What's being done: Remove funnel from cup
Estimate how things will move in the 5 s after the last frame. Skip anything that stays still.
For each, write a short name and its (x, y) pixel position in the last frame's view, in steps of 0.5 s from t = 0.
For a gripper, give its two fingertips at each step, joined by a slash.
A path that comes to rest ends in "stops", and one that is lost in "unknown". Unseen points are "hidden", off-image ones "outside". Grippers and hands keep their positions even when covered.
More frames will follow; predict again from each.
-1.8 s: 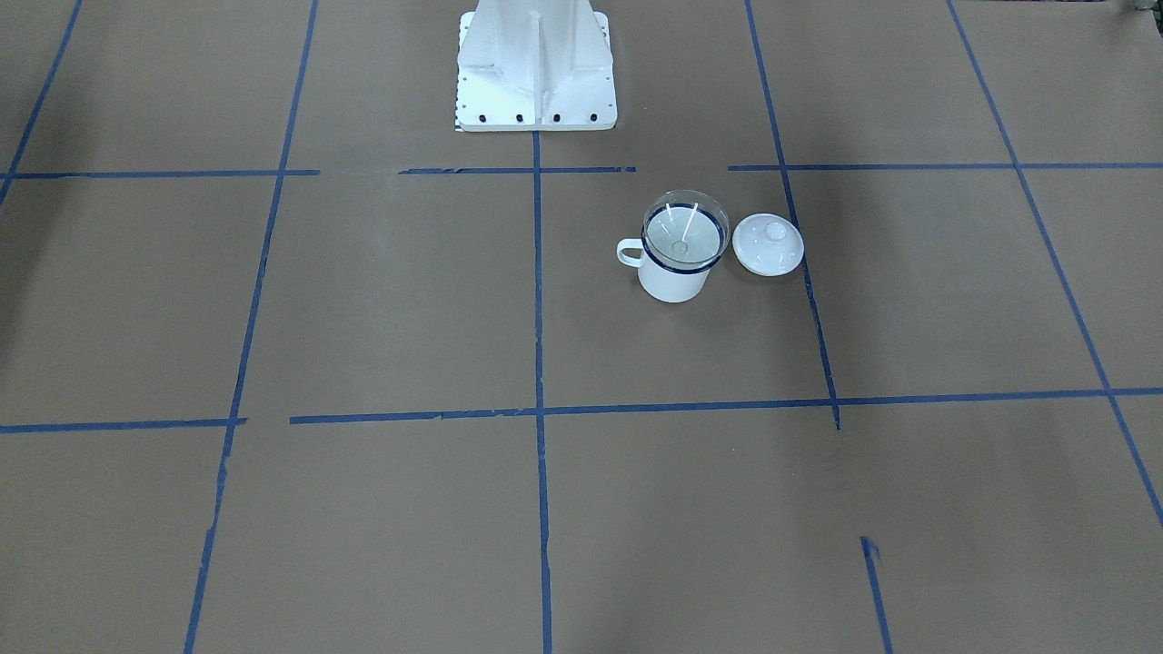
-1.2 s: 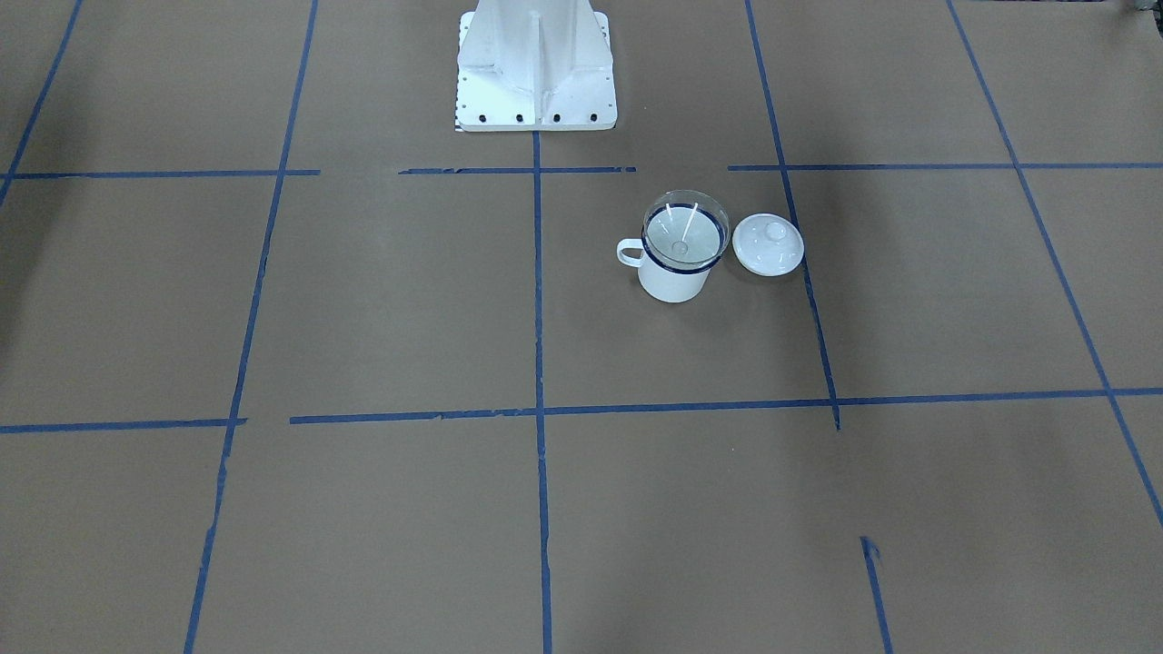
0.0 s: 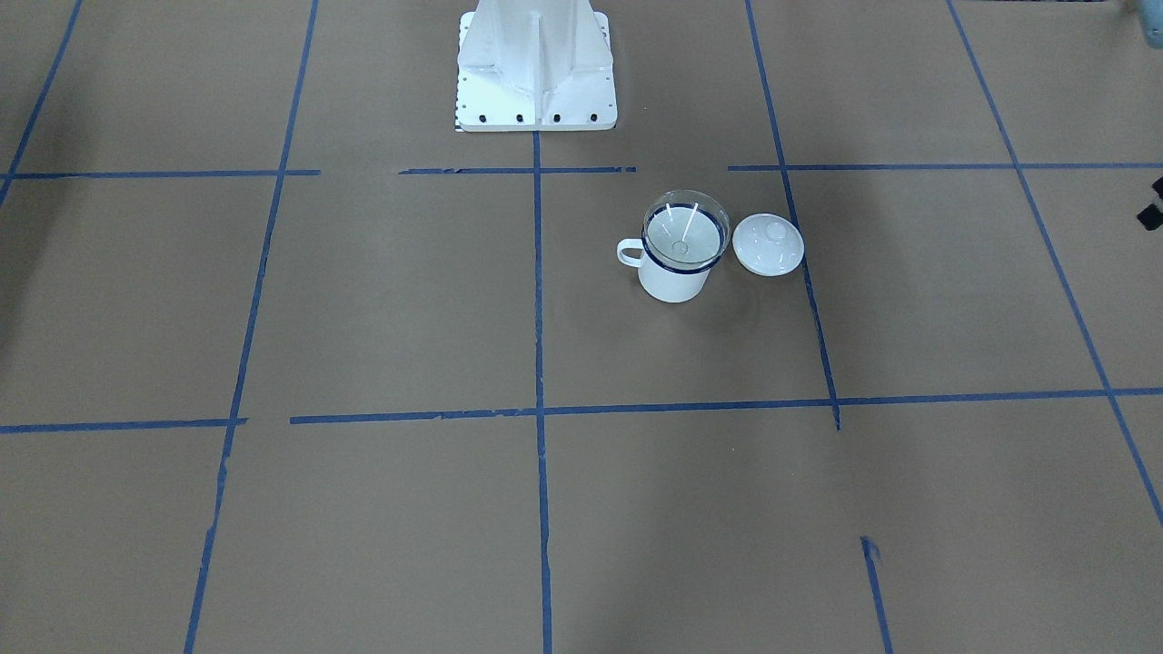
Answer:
clear plastic funnel: (683, 233) (683, 233) (683, 233) (683, 233) (683, 233) (683, 233) (693, 223) (706, 211) (717, 229) (720, 327) (724, 402)
robot's left gripper: outside/(1146, 227) (955, 231)/(906, 261) (777, 206)/(737, 248) (708, 208)/(669, 252) (690, 222)/(651, 262) (683, 235)/(649, 269) (665, 251)/(652, 263) (669, 232)/(667, 234) (686, 226)/(685, 228) (679, 334)/(677, 336) (717, 441)/(716, 442)

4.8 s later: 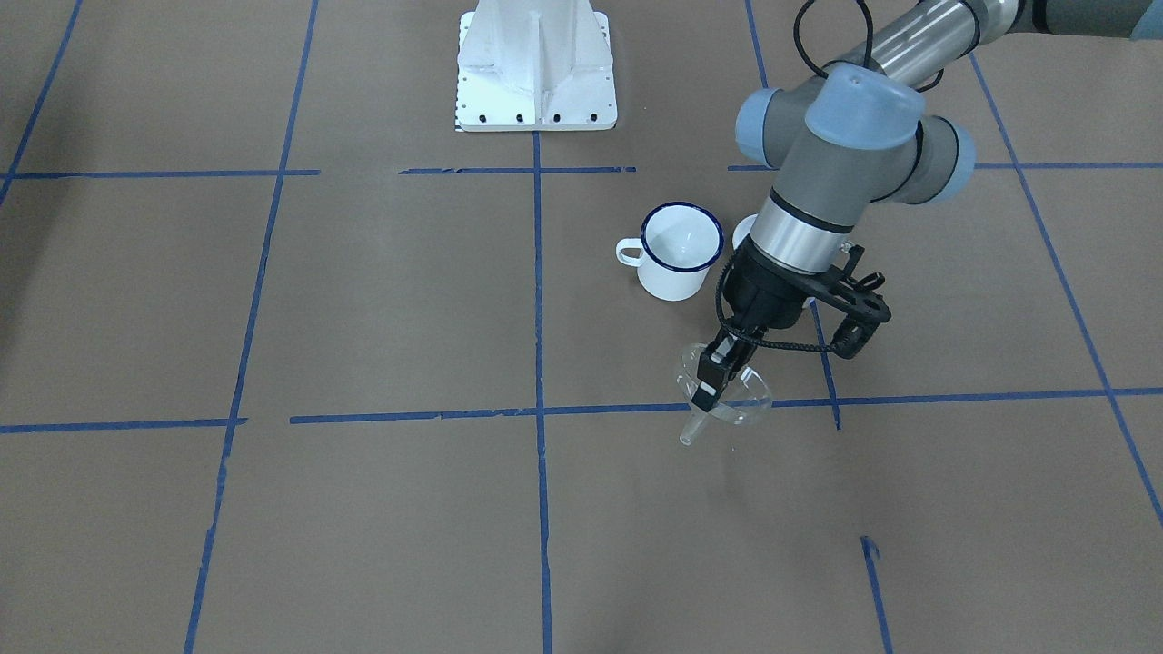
clear plastic funnel: (721, 391) (729, 425) (738, 459) (739, 475) stops
robot's left gripper: (702, 405)/(700, 406) (739, 475)/(739, 476) (746, 478)/(745, 480) (758, 443)/(753, 463) (775, 354)/(750, 380) (863, 256)/(823, 278) (830, 206)/(786, 235) (792, 222)/(748, 252) (798, 221)/(756, 248) (781, 231)/(763, 243) (792, 209)/(776, 219)

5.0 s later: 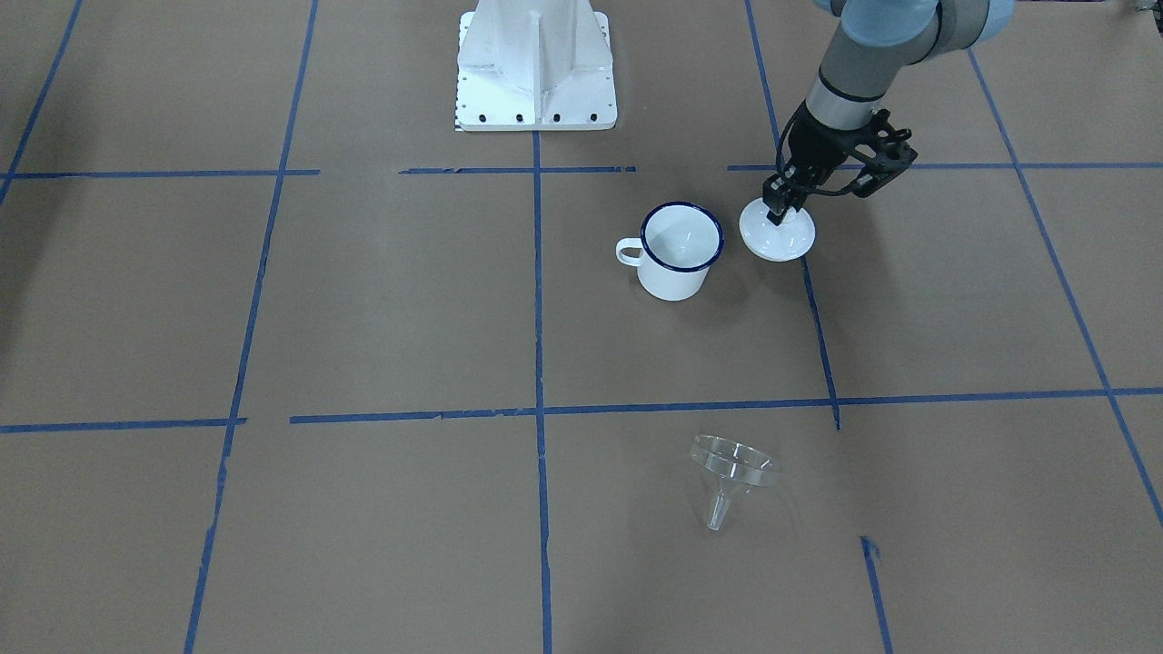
white round lid: (776, 229) (746, 230) (716, 230) (696, 229) (687, 226) (678, 224) (678, 226) (678, 227) (681, 230) (689, 238) (690, 238)
robot's left gripper: (790, 212)/(774, 223) (791, 182)/(773, 193) (734, 203)/(715, 216) (703, 207)/(685, 220) (694, 203)/(675, 215) (692, 206)/(673, 218) (694, 214)/(675, 226) (693, 213)/(674, 225) (695, 213)/(676, 225) (705, 225)/(685, 237) (708, 229)/(688, 241)

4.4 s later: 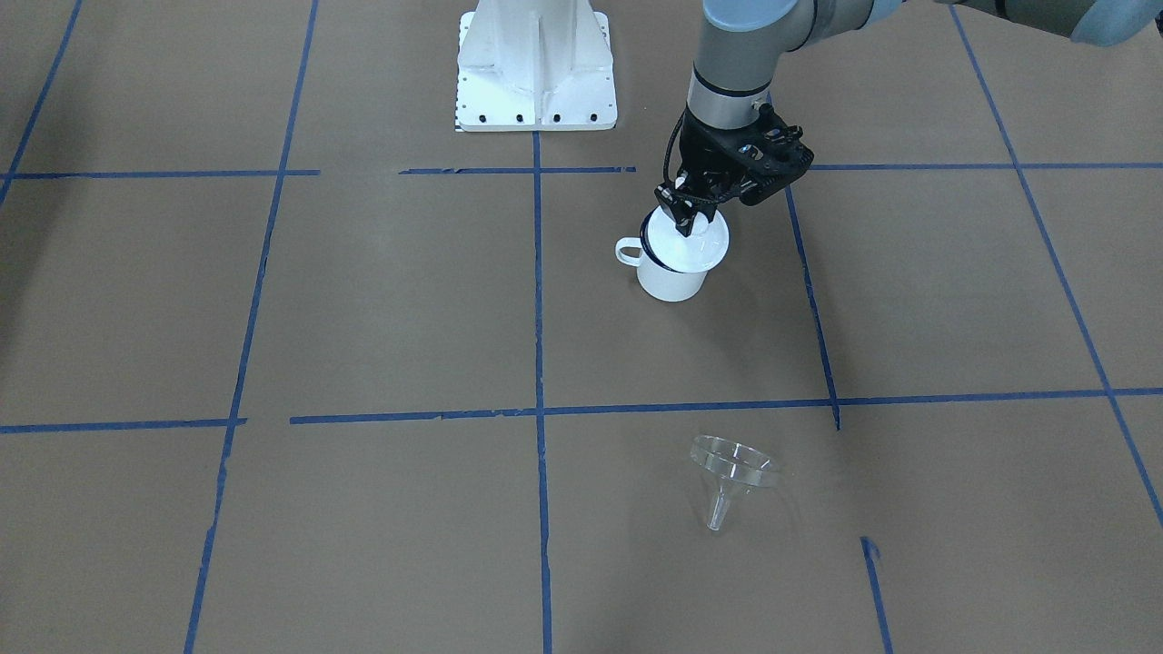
robot's left gripper: (703, 223)/(683, 235) (708, 229)/(688, 241) (706, 225)/(687, 237) (704, 222)/(685, 234) (703, 222)/(684, 234) (703, 222)/(684, 234) (701, 221)/(682, 233) (700, 218)/(681, 230) (698, 217)/(679, 229) (716, 203)/(668, 234) (795, 220)/(735, 240)

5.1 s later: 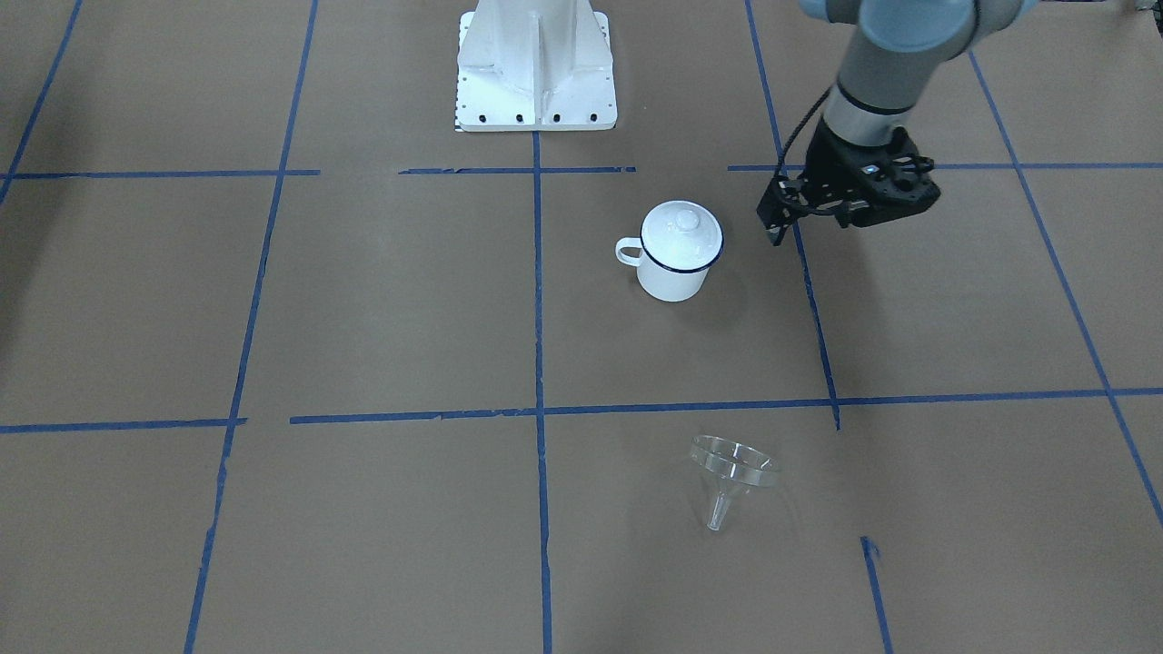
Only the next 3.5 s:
robot's left gripper: (833, 227)/(770, 243) (1056, 233)/(985, 232) outside outside outside outside outside outside

